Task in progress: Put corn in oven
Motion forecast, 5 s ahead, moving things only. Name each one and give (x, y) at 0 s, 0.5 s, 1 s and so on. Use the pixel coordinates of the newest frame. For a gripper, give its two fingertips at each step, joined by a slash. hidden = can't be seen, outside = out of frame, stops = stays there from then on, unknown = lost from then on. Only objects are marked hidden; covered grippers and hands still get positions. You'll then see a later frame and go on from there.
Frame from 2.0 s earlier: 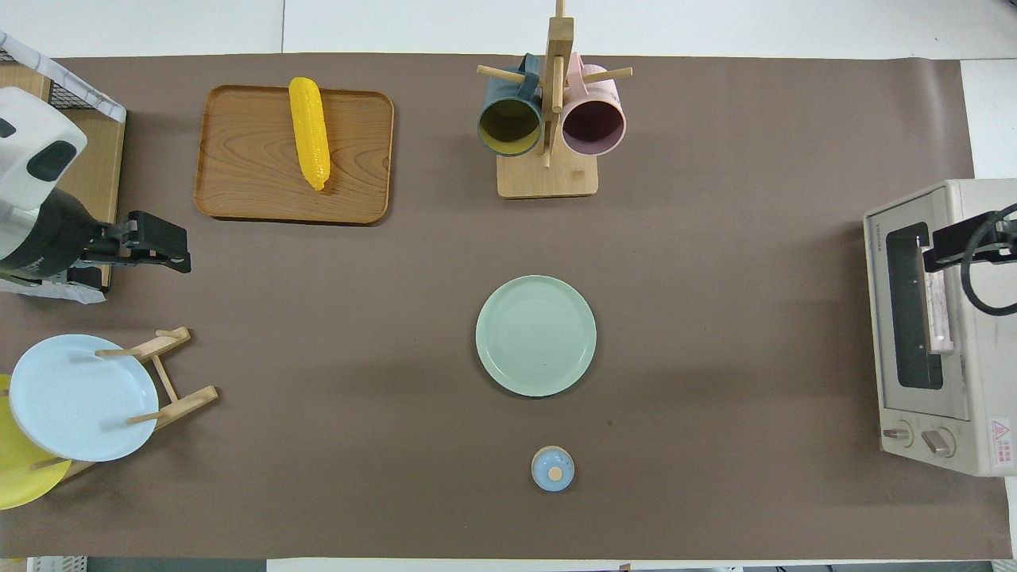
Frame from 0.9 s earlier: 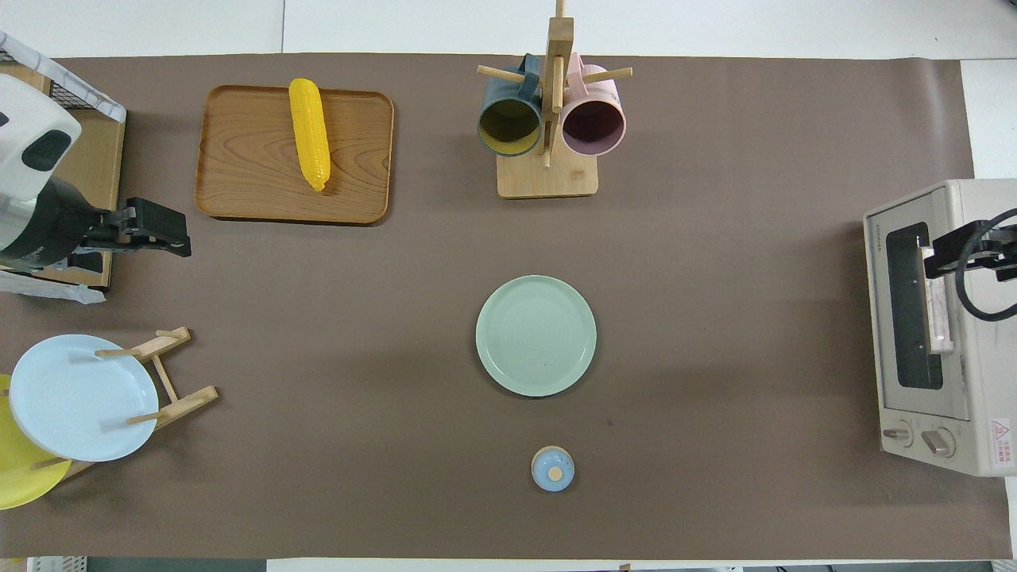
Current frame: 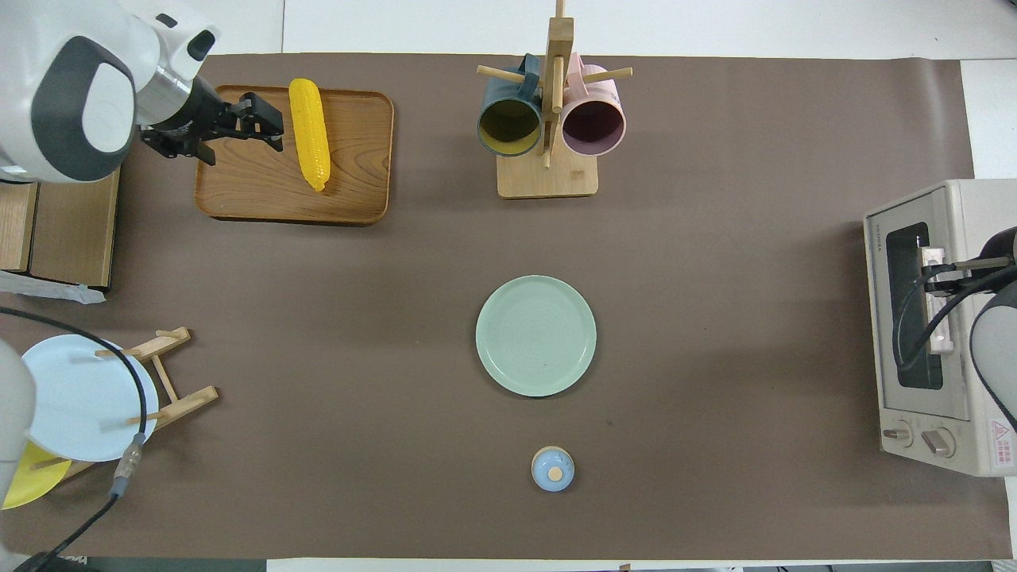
yellow corn cob: (310, 133) (310, 133) (310, 133) (309, 135) (295, 134) (326, 191) (445, 286) (521, 337) (540, 345) (548, 341) (550, 339)
oven door with glass window: (917, 304) (917, 304) (917, 304) (884, 304) (852, 306) (834, 309) (828, 311) stops
robot's left gripper: (271, 138)/(209, 152) (323, 120)/(268, 130) (327, 122)/(274, 130) (318, 121)/(288, 126) (310, 118)/(280, 124) (320, 164)/(284, 175) (471, 263)/(437, 272) (535, 318)/(502, 321) (550, 327)/(519, 329) (561, 325)/(507, 327) (508, 286)/(446, 297)
robot's right gripper: (942, 286)/(941, 286) (950, 290)/(949, 290) (941, 292)/(941, 292) (885, 293)/(884, 293) (814, 294)/(813, 294) (778, 298)/(777, 298) (765, 300)/(764, 300) (746, 305)/(745, 305) (733, 309)/(712, 312) (762, 303)/(705, 312) (753, 299)/(696, 309)

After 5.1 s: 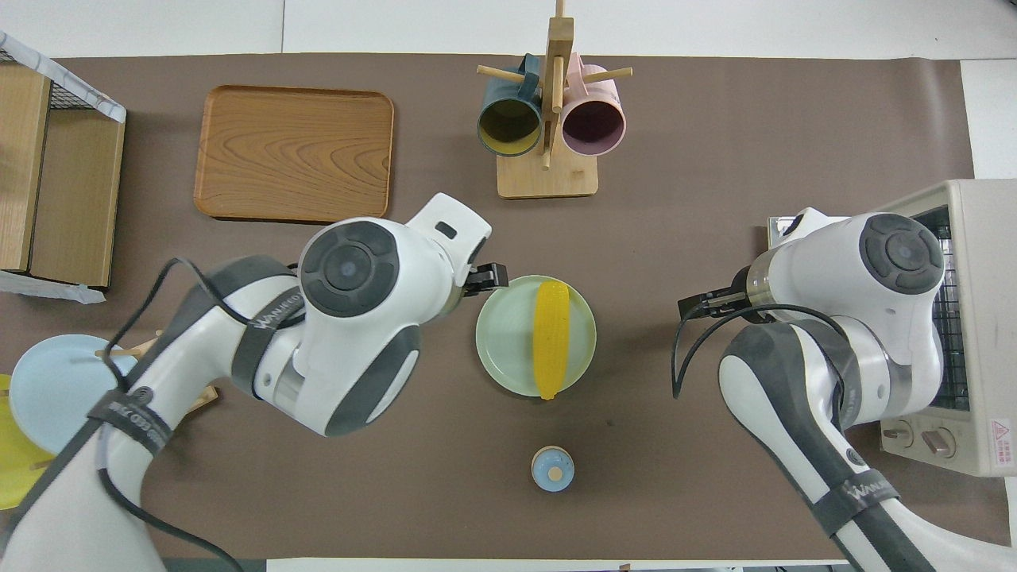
yellow corn cob: (550, 338) (550, 338) (550, 338) (550, 338) (550, 338) (580, 322) (618, 299) hidden (911, 291) (926, 300) hidden
light green plate: (536, 335) (536, 335) (536, 335) (536, 335) (536, 335) (563, 319) (601, 296) hidden hidden hidden hidden
robot's left gripper: (485, 276)/(422, 288) (299, 221)/(229, 238) (211, 250)/(133, 265) (206, 281)/(125, 293) (196, 256)/(113, 267) stops
robot's right gripper: (747, 299)/(690, 310) (689, 296)/(630, 310) (526, 296)/(461, 301) (491, 312)/(434, 317) (486, 338)/(466, 341) (498, 340)/(495, 340) (614, 280)/(613, 280) (754, 287)/(753, 287) (833, 297)/(831, 297) (837, 313)/(835, 314) (838, 305)/(817, 312)

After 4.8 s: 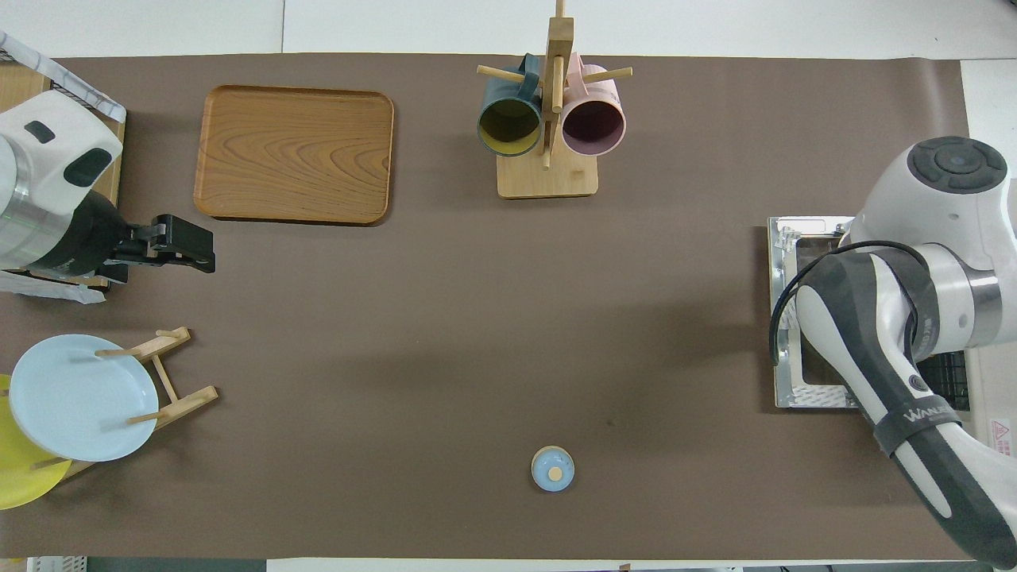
light green plate: hidden hidden hidden (899, 297) (899, 297) hidden hidden (958, 291) stops
oven door with glass window: (825, 311) (825, 311) (825, 311) (825, 311) (825, 311) hidden (912, 304) stops
robot's left gripper: (201, 258)/(118, 268) (201, 258)/(118, 268) (196, 257)/(113, 268) (193, 257)/(108, 268) stops
robot's right gripper: (841, 313)/(826, 317) (817, 295)/(796, 303) (758, 311)/(758, 311) (754, 321)/(754, 321) (762, 321)/(762, 321) (813, 307)/(812, 307) (928, 297)/(927, 298) (967, 308)/(966, 308) (994, 264)/(945, 282) (969, 230)/(886, 247) (978, 225)/(893, 239)

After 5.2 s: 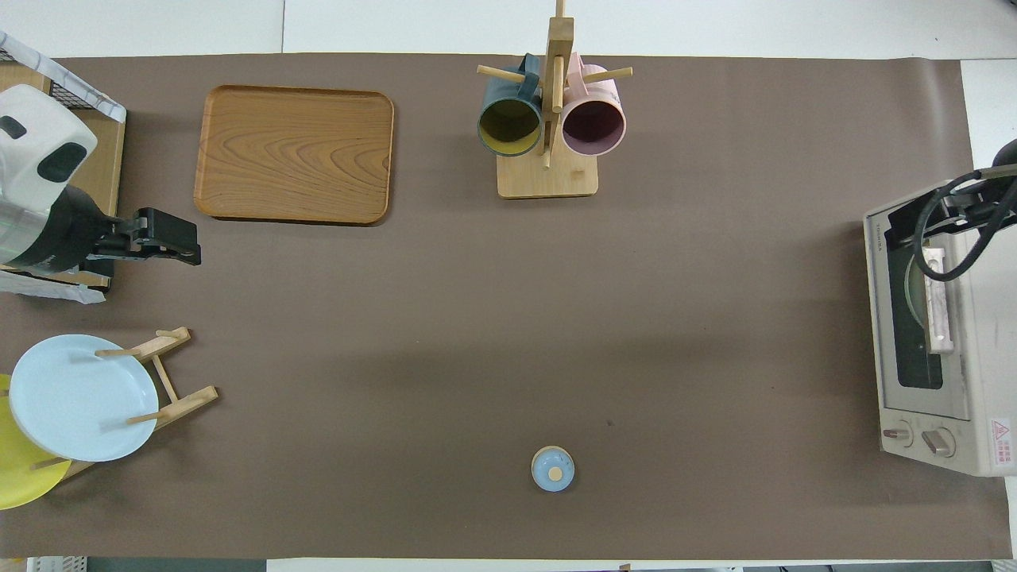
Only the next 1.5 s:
robot's right gripper: (981, 225)/(895, 239) (997, 240)/(911, 253) (1006, 242)/(920, 253) outside/(934, 269)

